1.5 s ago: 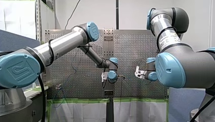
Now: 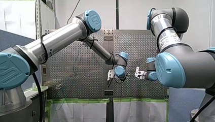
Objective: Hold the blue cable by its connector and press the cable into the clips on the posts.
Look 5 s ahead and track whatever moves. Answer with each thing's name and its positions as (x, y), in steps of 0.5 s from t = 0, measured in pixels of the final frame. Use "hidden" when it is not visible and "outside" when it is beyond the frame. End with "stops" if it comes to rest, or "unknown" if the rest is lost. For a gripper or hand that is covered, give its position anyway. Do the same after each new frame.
blue cable: (101, 68) (101, 68) (101, 68) (101, 67) (101, 67) (101, 67) (102, 66) (103, 66) (103, 65) stops
robot's left gripper: (124, 78) (124, 78) (124, 78) (123, 73) (120, 66) (117, 60) (113, 55) (108, 50) (104, 48) (102, 61) (101, 62)
robot's right gripper: (141, 76) (141, 76) (141, 76) (141, 76) (141, 77) (141, 77) (142, 78) (144, 75) (146, 66) (146, 57) (146, 56)

